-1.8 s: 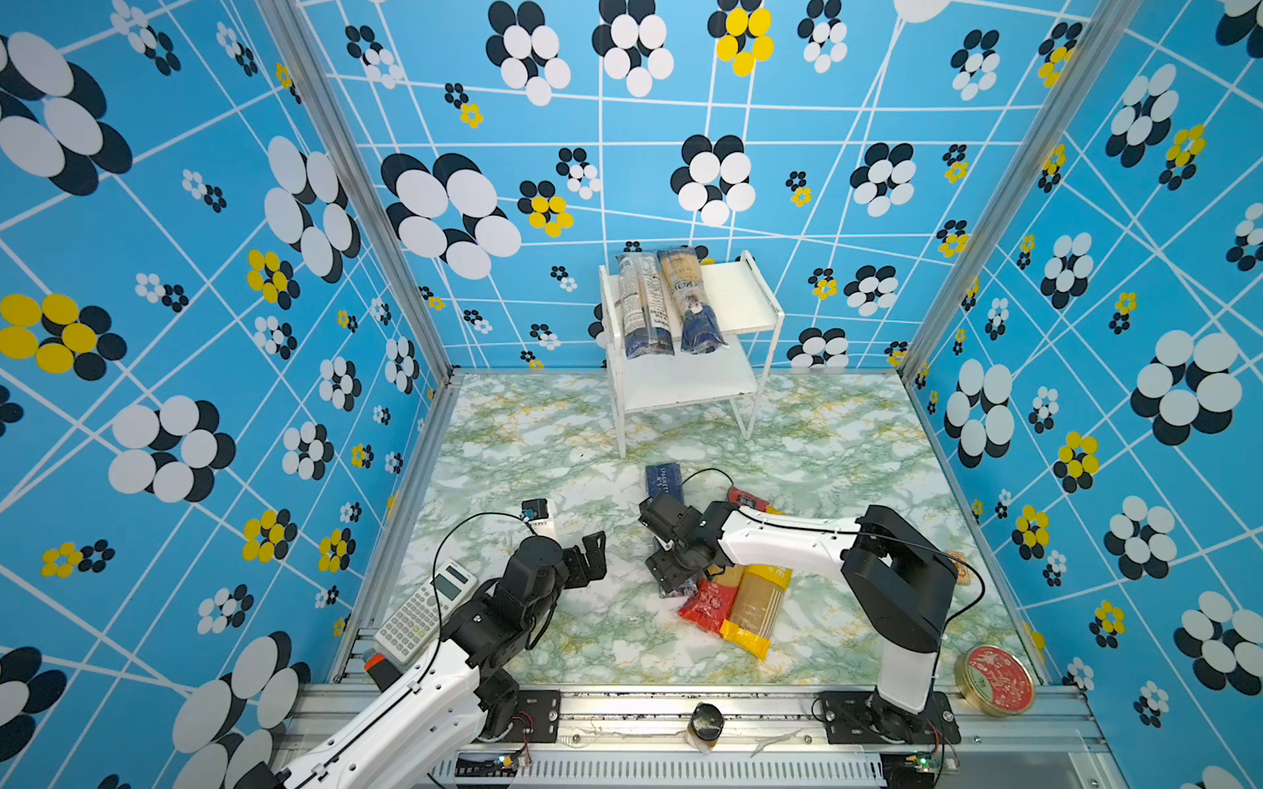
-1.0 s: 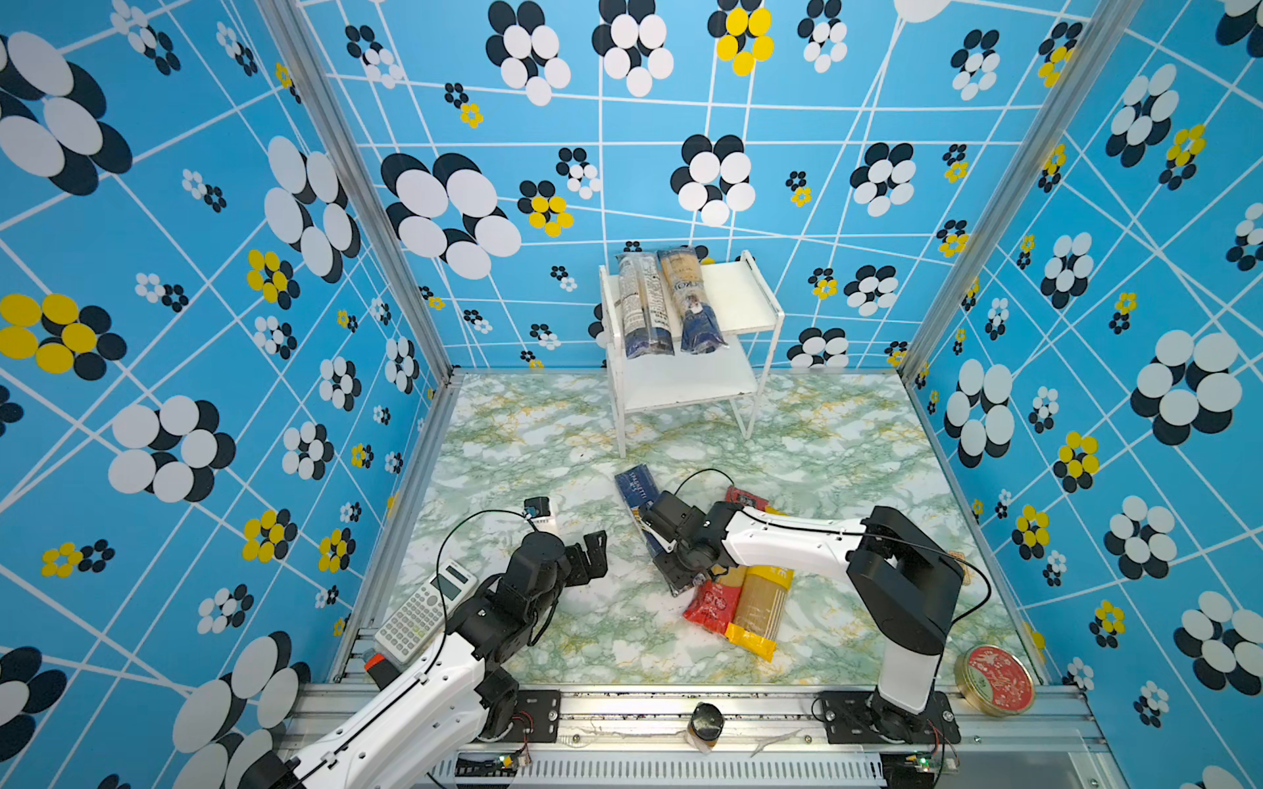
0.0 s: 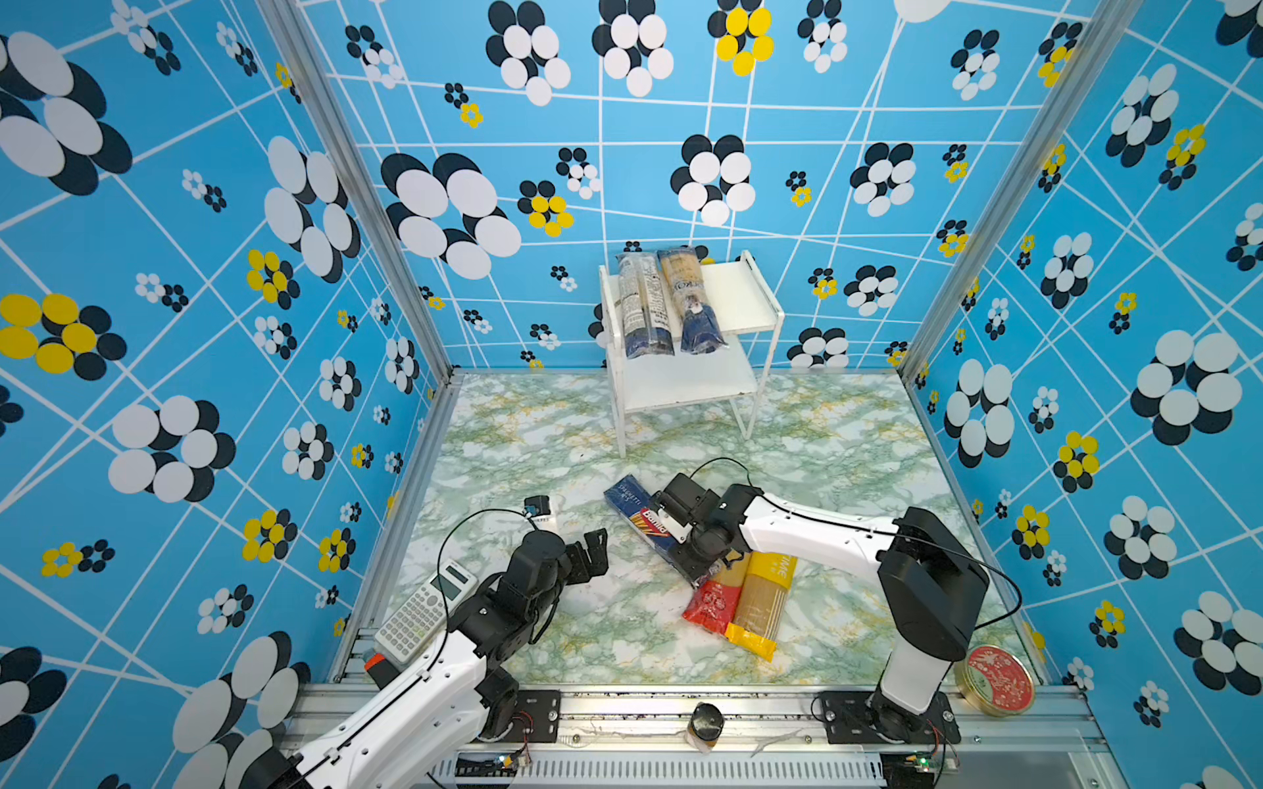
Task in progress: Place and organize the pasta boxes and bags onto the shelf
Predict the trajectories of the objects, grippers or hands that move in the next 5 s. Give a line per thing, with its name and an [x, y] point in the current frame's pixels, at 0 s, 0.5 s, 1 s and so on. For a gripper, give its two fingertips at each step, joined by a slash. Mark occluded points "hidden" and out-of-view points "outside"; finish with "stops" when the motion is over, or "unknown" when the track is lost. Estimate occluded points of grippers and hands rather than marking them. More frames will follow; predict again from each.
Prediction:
blue Barilla spaghetti pack: [657, 529] [686, 505] [741, 465] [800, 426] [825, 367] [801, 343] [787, 308] [782, 304] [778, 274] [761, 255] [754, 241]
robot's right gripper: [680, 564]/[691, 553] [699, 542]/[711, 532] [756, 503]/[771, 496] [808, 468]/[827, 464] [830, 413]/[849, 411] [806, 390]/[823, 388] [795, 359]/[812, 356] [785, 353]/[802, 349] [783, 331]/[800, 327] [765, 308]/[781, 304] [753, 294]/[769, 291]

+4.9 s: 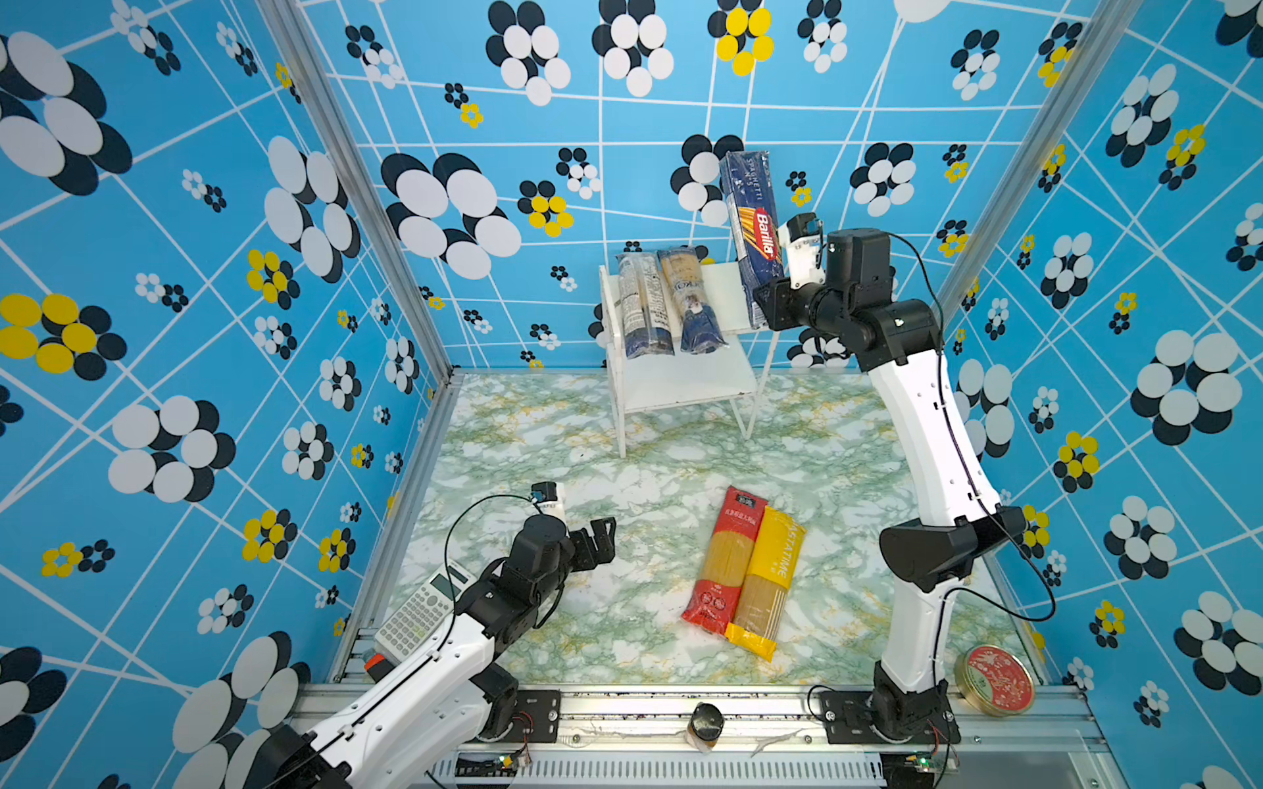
blue Barilla spaghetti pack: [756, 239] [747, 249] [738, 260] [735, 264] [733, 286] stops
red spaghetti bag: [724, 560] [724, 560] [724, 560] [724, 560] [724, 560] [724, 560] [724, 560] [724, 560] [724, 560] [724, 560] [702, 546]
robot's right gripper: [756, 292]/[772, 289] [748, 306]/[763, 303] [742, 308]/[758, 305] [737, 312]/[753, 308] [735, 303]/[759, 297] [733, 295]/[763, 288] [751, 307]/[794, 292] [787, 435]/[831, 422] [757, 540]/[797, 529] [748, 562]/[788, 550] [725, 552]/[761, 539]

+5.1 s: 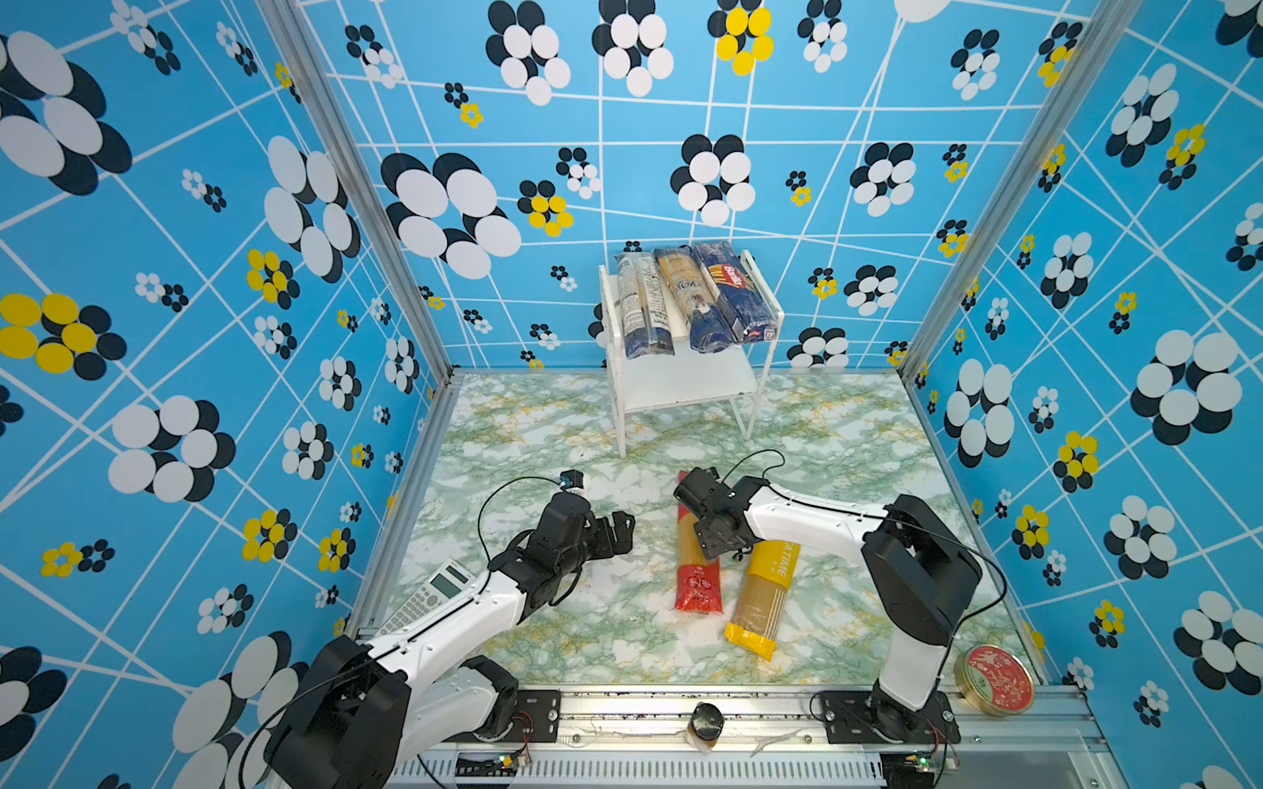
red spaghetti bag: [697, 542] [677, 535] [677, 535] [674, 535] [673, 535] [673, 535] [673, 535] [670, 533] [661, 534] stops
yellow spaghetti bag: [766, 584] [766, 584] [764, 584] [747, 568] [734, 540] stops
robot's right gripper: [712, 542]/[748, 529] [722, 535]/[760, 521] [785, 593]/[829, 587] [763, 593]/[804, 587] [742, 537]/[780, 535] [730, 518]/[768, 510] [699, 541]/[733, 528] [689, 555]/[721, 538] [665, 561]/[698, 540] [646, 565]/[690, 548] [633, 578]/[678, 559]

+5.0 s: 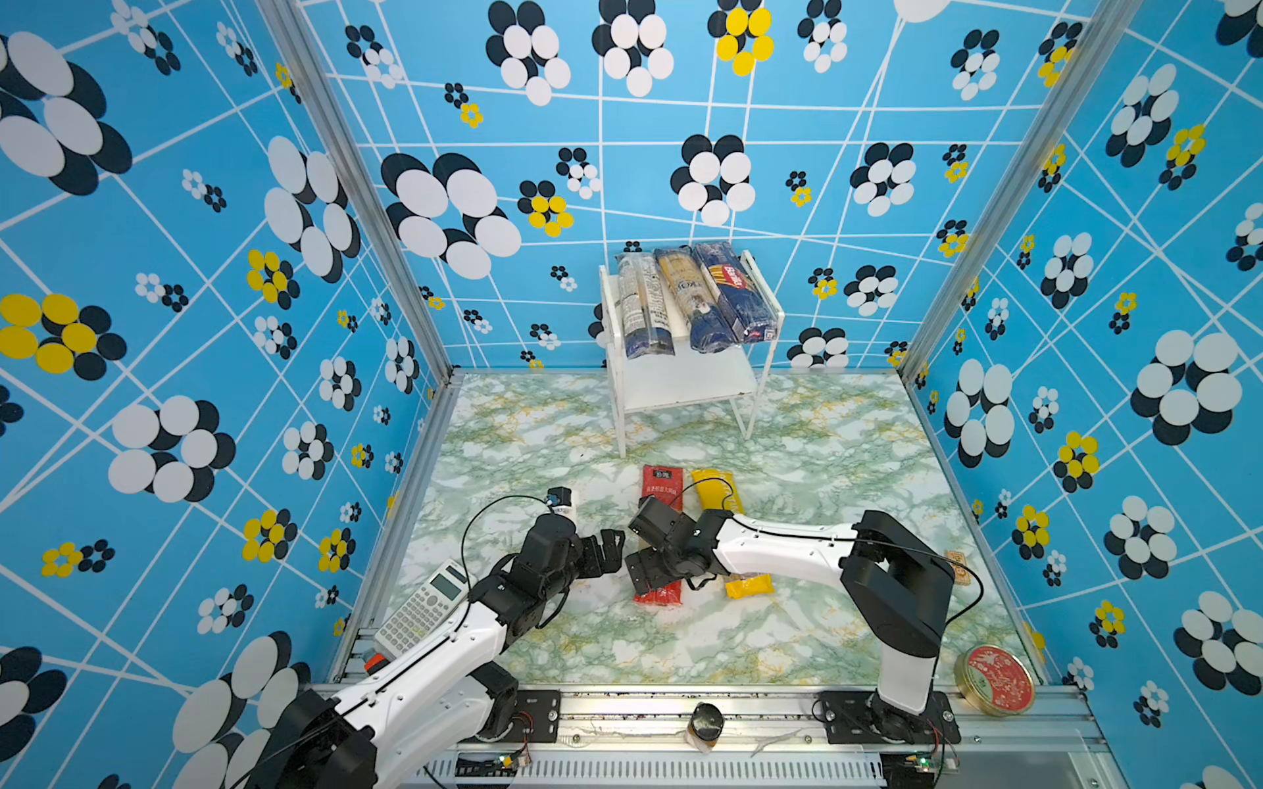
red spaghetti bag: [659, 535] [659, 535] [660, 532] [660, 529] [675, 526] [682, 511] [688, 491] [686, 448] [684, 406] [680, 378] [671, 375]
robot's right gripper: [633, 578]/[678, 559] [643, 580]/[685, 561] [660, 576]/[679, 567] [672, 571]/[688, 563] [686, 566]/[698, 560] [696, 551]/[708, 546] [708, 526]/[720, 521] [719, 493]/[732, 489] [714, 440]/[728, 436] [687, 417]/[700, 414] [676, 408]/[688, 406]

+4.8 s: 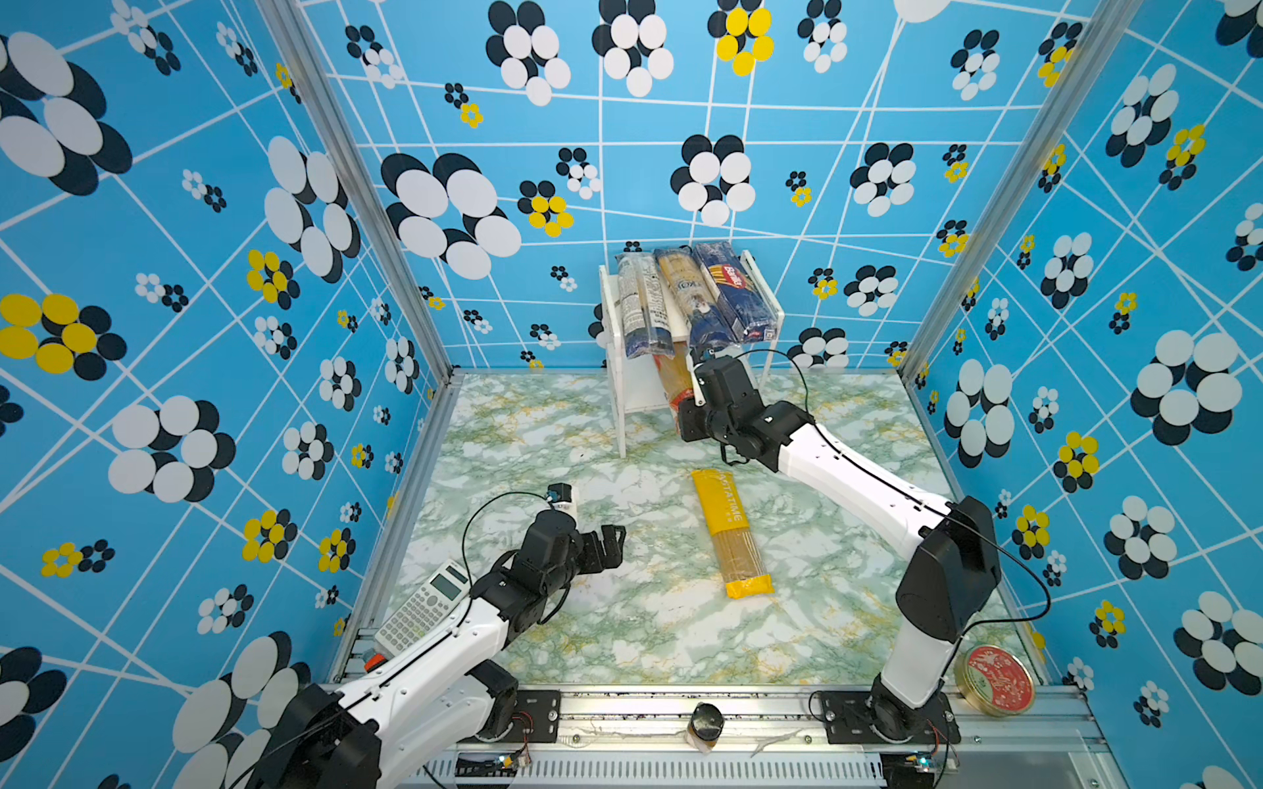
robot's right gripper: [681, 408]/[694, 406] [669, 409]/[681, 407] [669, 407]/[681, 405] [667, 399]/[681, 397] [657, 385]/[683, 381] [673, 428]/[713, 411] [712, 519]/[756, 499] [725, 563]/[769, 551] [718, 579]/[760, 565] [725, 581]/[762, 572] [736, 575]/[752, 571]

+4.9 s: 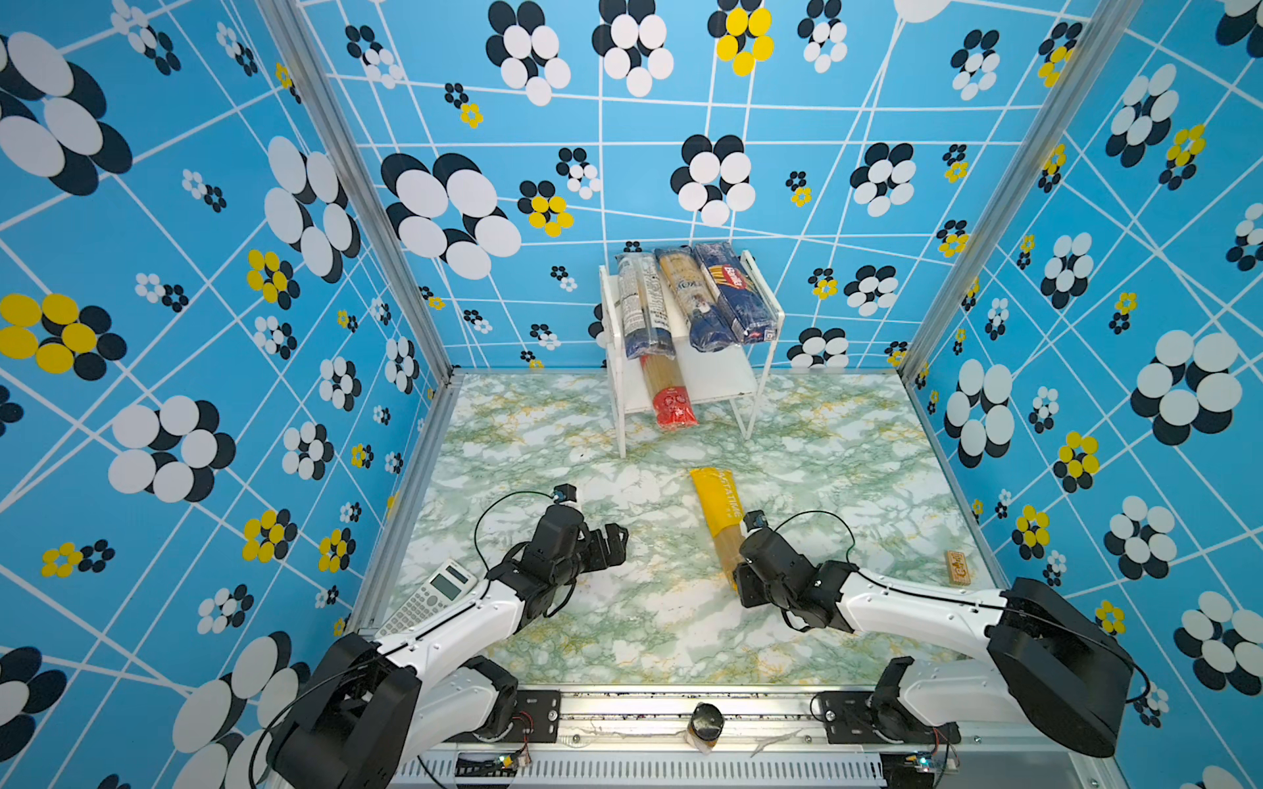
yellow spaghetti bag: [730, 533] [736, 540] [742, 515] [748, 489] [754, 464] [742, 435] [731, 406] [726, 390] [727, 380] stops
robot's right gripper: [736, 575]/[752, 572] [745, 581]/[761, 576] [757, 570]/[774, 563] [767, 535]/[784, 526] [772, 512]/[790, 504] [767, 484]/[785, 475] [743, 446]/[760, 438] [733, 429]/[750, 422] [738, 418]/[756, 413] [727, 414]/[744, 409] [725, 406]/[742, 403]

